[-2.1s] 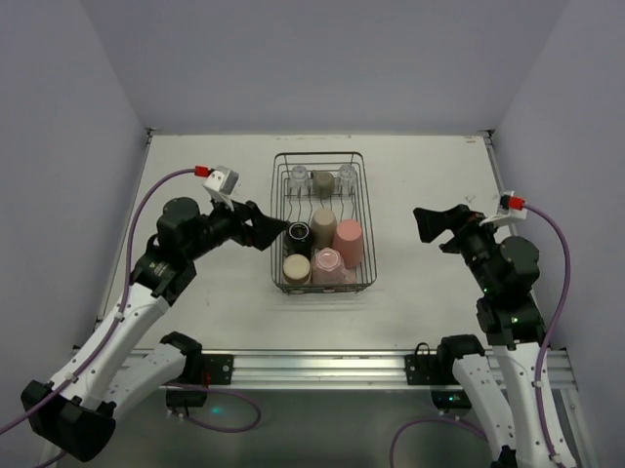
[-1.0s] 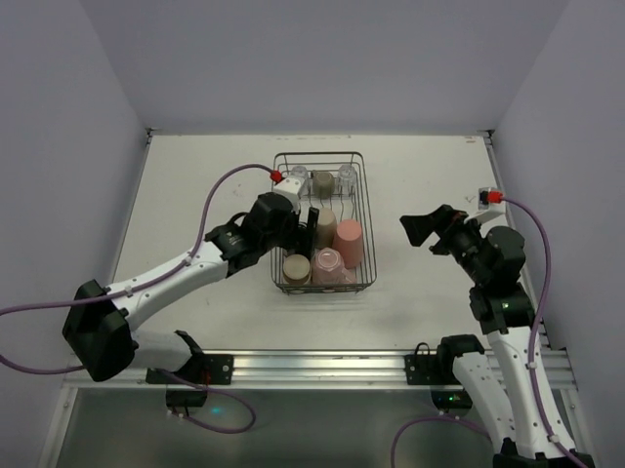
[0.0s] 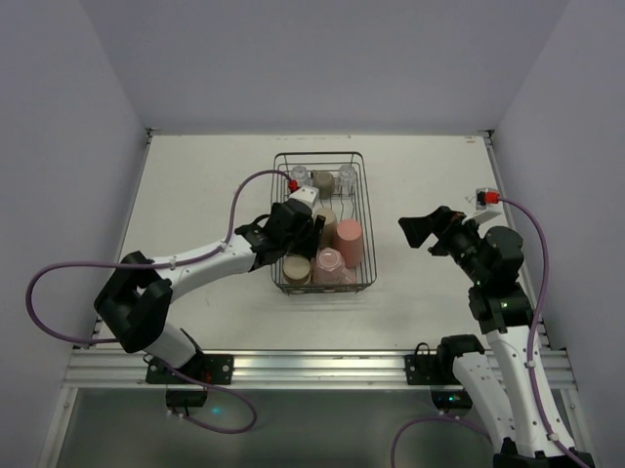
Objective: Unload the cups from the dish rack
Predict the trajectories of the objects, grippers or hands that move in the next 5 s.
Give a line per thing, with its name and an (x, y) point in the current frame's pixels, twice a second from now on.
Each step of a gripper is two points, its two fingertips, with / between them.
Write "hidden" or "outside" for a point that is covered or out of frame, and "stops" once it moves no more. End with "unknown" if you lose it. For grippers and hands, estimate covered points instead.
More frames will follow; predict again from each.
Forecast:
black mug: (298, 239) (298, 237) (307, 214) (334, 203) (346, 209) (357, 204) (395, 176) (415, 190) (407, 192) stops
robot's left gripper: (288, 234)/(315, 242) (284, 227)/(312, 235) (282, 202)/(312, 208) (319, 197)/(339, 205) (332, 201)/(345, 211) (313, 201)/(330, 215) (285, 214)/(315, 230) (274, 232)/(304, 249) (283, 240)/(312, 257) (309, 232)/(337, 251) (330, 226)/(360, 245)
robot's right gripper: (402, 218)/(427, 222) (399, 218)/(424, 221) (380, 215)/(395, 210) (359, 218)/(365, 211) (348, 216)/(346, 211) (348, 220)/(348, 219) (399, 156)/(401, 157) (399, 186)/(402, 187) (392, 192)/(394, 192) (383, 183)/(408, 185) (387, 183)/(414, 188)

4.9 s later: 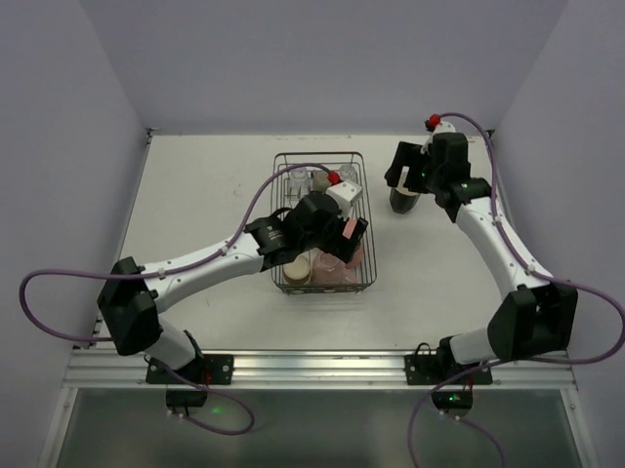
tall salmon tumbler: (349, 243) (349, 243) (349, 243) (345, 201) (347, 212) (348, 215) (352, 210) (361, 206) (379, 185) (450, 163) (450, 185)
robot's left gripper: (329, 226)/(359, 245) (337, 227)/(363, 244) (342, 225)/(362, 238) (328, 185)/(352, 196) (327, 192)/(344, 198) (330, 190)/(345, 198) (333, 182)/(347, 188) (338, 194)/(350, 201) (307, 210)/(333, 221) (261, 227)/(294, 245) (259, 241)/(290, 260)
robot's right gripper: (388, 175)/(415, 179) (387, 190)/(411, 193) (386, 192)/(409, 194) (382, 200)/(399, 198) (375, 214)/(378, 206) (379, 223)/(384, 209) (370, 236)/(372, 232) (361, 223)/(360, 219) (368, 187)/(369, 186) (443, 159)/(446, 159) (443, 185)/(445, 186)

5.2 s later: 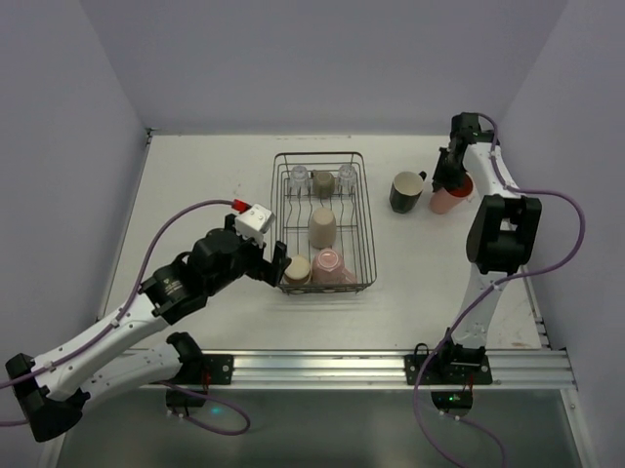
beige tumbler: (323, 227) (323, 227) (323, 227) (323, 227) (323, 227) (325, 194) (340, 204) (353, 199) (387, 204) (416, 220) (410, 229)
robot's left gripper: (259, 241)/(290, 260) (260, 235)/(292, 252) (291, 216)/(323, 230) (311, 214)/(340, 224) (317, 212)/(338, 219) (305, 185)/(327, 191) (322, 197)/(337, 203) (307, 199)/(331, 210) (261, 217)/(294, 231) (256, 233)/(289, 249) (285, 243)/(312, 264)
robot's right gripper: (437, 190)/(439, 191) (430, 184)/(450, 190) (425, 170)/(451, 181) (393, 206)/(414, 209) (384, 209)/(402, 211) (365, 215)/(374, 214) (348, 218)/(351, 216) (348, 210)/(348, 210) (403, 199)/(404, 199) (402, 225)/(403, 225) (396, 231)/(402, 231)

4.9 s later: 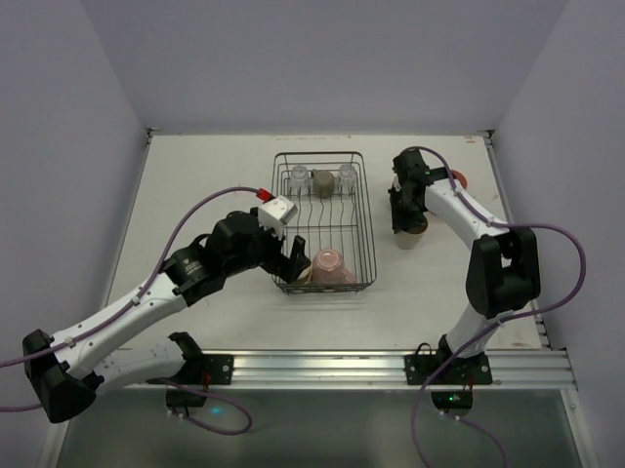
pale pink faceted mug: (330, 267) (330, 267) (330, 267) (330, 267) (330, 267) (334, 234) (340, 203) (351, 212) (354, 214) (358, 216) (451, 225)
robot's left gripper: (283, 243)/(310, 263) (311, 252)/(337, 275) (316, 250)/(343, 270) (318, 254)/(344, 273) (320, 251)/(342, 267) (316, 225)/(342, 237) (319, 192)/(341, 196) (334, 210)/(349, 211) (335, 213)/(346, 214) (291, 209)/(317, 219) (263, 227)/(294, 242)
robot's right gripper: (397, 231)/(402, 231) (382, 216)/(407, 216) (376, 219)/(404, 218) (375, 217)/(403, 216) (374, 211)/(401, 210) (372, 215)/(390, 209) (360, 237)/(369, 226) (351, 237)/(356, 223) (347, 234)/(347, 232) (352, 219)/(354, 219) (445, 217)/(448, 218)

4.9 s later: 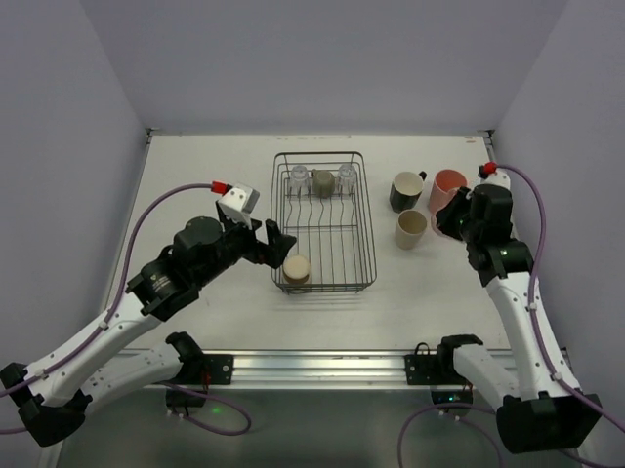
pale pink faceted mug: (450, 223) (455, 238) (449, 241) (447, 240) (446, 240) (446, 240) (446, 240) (446, 240) (446, 240) hidden (446, 240)
cream and brown steel-lined cup: (297, 269) (297, 269) (297, 269) hidden hidden hidden (315, 239) (327, 226) (343, 219) (400, 249) (409, 268)
robot's left gripper: (263, 223)/(295, 238) (264, 237)/(294, 254) (276, 249)/(303, 268) (286, 252)/(314, 273) (284, 258)/(312, 276) (289, 261)/(310, 274) (299, 224)/(322, 234) (307, 221)/(325, 230) (306, 225)/(329, 239) (264, 224)/(298, 240) (247, 229)/(282, 246)
robot's right gripper: (438, 213)/(441, 214) (445, 229)/(448, 230) (439, 231)/(445, 234) (433, 213)/(454, 223) (432, 194)/(456, 204) (406, 206)/(426, 211) (352, 235)/(362, 230) (334, 240)/(337, 233) (337, 234)/(337, 234) (394, 251)/(395, 251) (399, 267)/(400, 267)

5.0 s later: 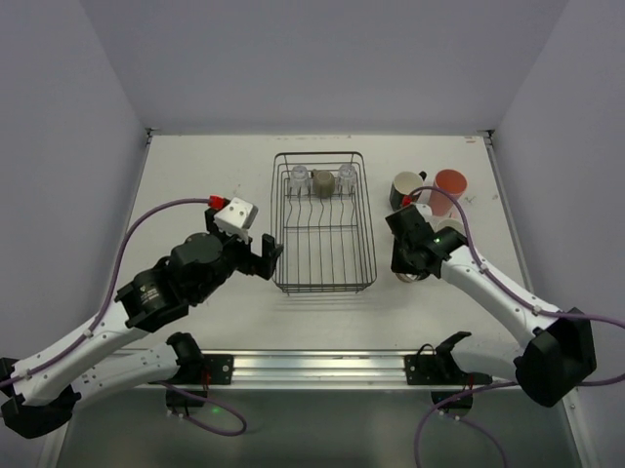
small clear glass: (347, 177) (347, 177) (347, 177) (347, 177) (347, 177) (347, 177) hidden hidden (325, 170) (318, 196) (307, 202)
robot's left gripper: (248, 229)/(283, 246) (242, 233)/(278, 249) (236, 231)/(272, 245) (233, 230)/(269, 243) (232, 226)/(268, 237) (234, 227)/(270, 238) (235, 226)/(270, 238) (237, 226)/(273, 238) (259, 217)/(291, 228) (299, 216)/(318, 224) (308, 213)/(313, 215)
robot's right gripper: (399, 267)/(400, 267) (388, 273)/(392, 274) (382, 238)/(401, 240) (337, 173)/(352, 172) (334, 165)/(350, 164) (342, 168)/(360, 168) (337, 174)/(356, 173) (339, 172)/(355, 171) (324, 157)/(341, 156) (323, 195)/(333, 193) (309, 208)/(313, 207)

